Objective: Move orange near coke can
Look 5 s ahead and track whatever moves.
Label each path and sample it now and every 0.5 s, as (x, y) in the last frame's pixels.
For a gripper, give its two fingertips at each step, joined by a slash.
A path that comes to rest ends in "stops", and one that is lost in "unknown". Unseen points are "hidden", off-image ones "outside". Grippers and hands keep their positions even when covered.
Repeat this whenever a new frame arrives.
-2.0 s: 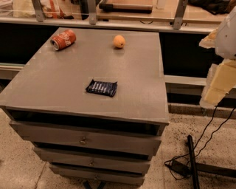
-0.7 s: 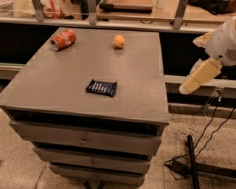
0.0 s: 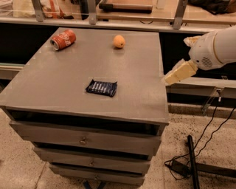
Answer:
robot gripper with yellow fingers: (163, 81)/(185, 41) (150, 66)/(177, 35) (146, 62)/(173, 32) (142, 62)/(168, 34) (131, 62)/(155, 37) (126, 58)/(154, 36) (124, 52)/(153, 33) (117, 49)/(146, 32) (114, 46)/(142, 30) (111, 46)/(138, 30) (108, 47)/(131, 32)

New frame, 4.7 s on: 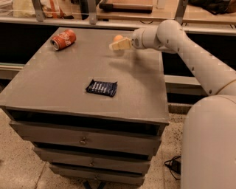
orange: (119, 42) (119, 42) (117, 40) (115, 39) (106, 38) (94, 37) (82, 37) (80, 40) (79, 41) stops
robot gripper with yellow fingers: (110, 47)/(136, 31) (108, 48)/(129, 33) (107, 46)/(122, 34) (106, 42)/(115, 34) (98, 41)/(105, 34) (86, 40)/(94, 33) (74, 40)/(83, 32) (73, 43)/(82, 35) (72, 44)/(81, 36) (71, 45)/(80, 37) (68, 47)/(83, 35)

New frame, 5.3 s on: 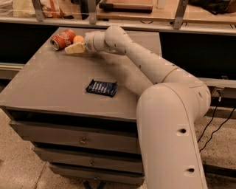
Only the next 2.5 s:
robot gripper with yellow fingers: (66, 50)/(87, 34) (68, 51)/(91, 35) (70, 51)/(94, 35) (76, 49)/(102, 32) (86, 47)/(114, 30) (94, 46)/(122, 29)

